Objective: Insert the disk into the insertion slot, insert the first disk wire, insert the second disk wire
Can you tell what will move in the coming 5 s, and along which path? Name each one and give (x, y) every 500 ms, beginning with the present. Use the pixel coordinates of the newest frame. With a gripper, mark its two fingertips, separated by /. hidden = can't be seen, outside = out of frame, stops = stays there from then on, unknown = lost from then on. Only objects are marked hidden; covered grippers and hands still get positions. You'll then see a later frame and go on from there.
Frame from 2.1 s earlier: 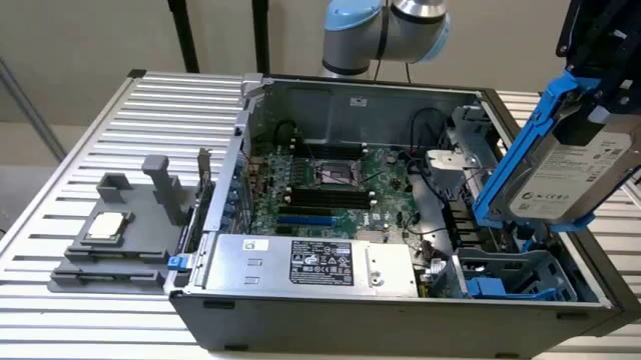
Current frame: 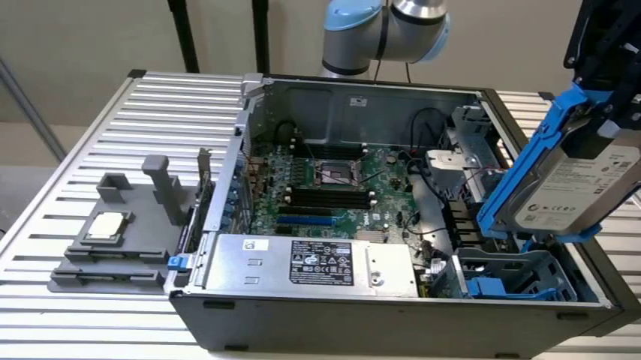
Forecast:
hard disk in blue caddy: (574, 169) (569, 181) (564, 192) (559, 201) (554, 207) (549, 213) (547, 216) (546, 217) stops
gripper: (565, 134)/(581, 153) (565, 151)/(581, 171) (557, 160)/(572, 180) (551, 167)/(566, 187) (545, 174)/(559, 194) (542, 179)/(556, 199) (541, 182)/(555, 202) (541, 183)/(554, 203) stops

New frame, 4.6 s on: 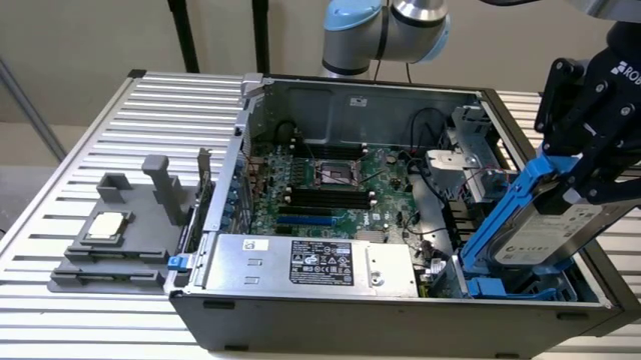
hard disk in blue caddy: (544, 219) (543, 220) (542, 222) (540, 224) (539, 226) (537, 228) (535, 231) (534, 232) (511, 261) (498, 279) (498, 279)
gripper: (539, 187)/(553, 207) (539, 188)/(552, 208) (537, 190)/(551, 210) (536, 192)/(549, 212) (535, 195)/(548, 215) (533, 199)/(546, 219) (531, 201)/(544, 221) stops

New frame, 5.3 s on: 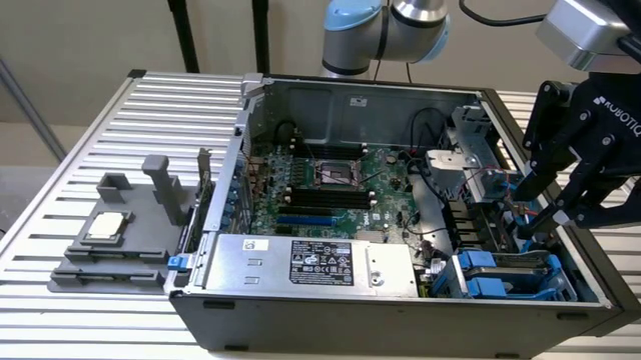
gripper: (528, 198)/(545, 225) (529, 201)/(543, 223) (530, 202)/(542, 221) (530, 202)/(542, 221) (531, 202)/(543, 221) (544, 204)/(556, 222) (558, 205)/(570, 223) (562, 210)/(574, 227) (557, 215)/(569, 232) (549, 220)/(560, 237) (539, 222)/(550, 239)

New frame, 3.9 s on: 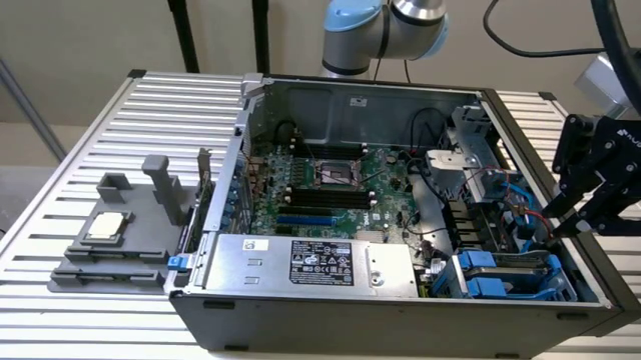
gripper: (558, 214)/(570, 231) (551, 219)/(562, 236) (541, 222)/(552, 239) (532, 219)/(543, 236) (524, 210)/(544, 241) (524, 217)/(544, 249) (530, 228)/(551, 262) (534, 228)/(555, 263) (541, 227)/(561, 262) (545, 231)/(565, 267) (544, 235)/(565, 271)

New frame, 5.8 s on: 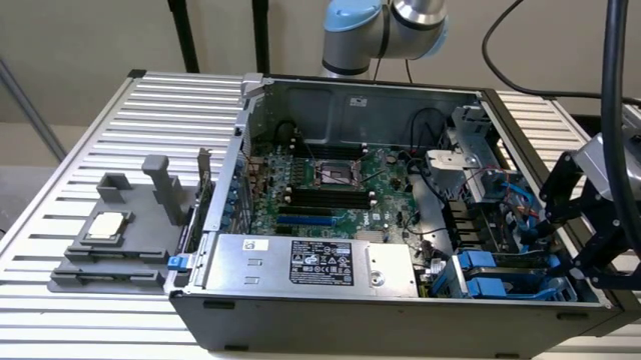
gripper: (543, 236)/(564, 272) (543, 236)/(563, 270) (546, 242)/(559, 264) (547, 242)/(559, 262) (549, 245)/(557, 258) (551, 249)/(554, 254) (549, 249)/(553, 254) (542, 248)/(545, 253) (531, 246)/(534, 252) (527, 246)/(530, 252) (526, 247)/(529, 253)

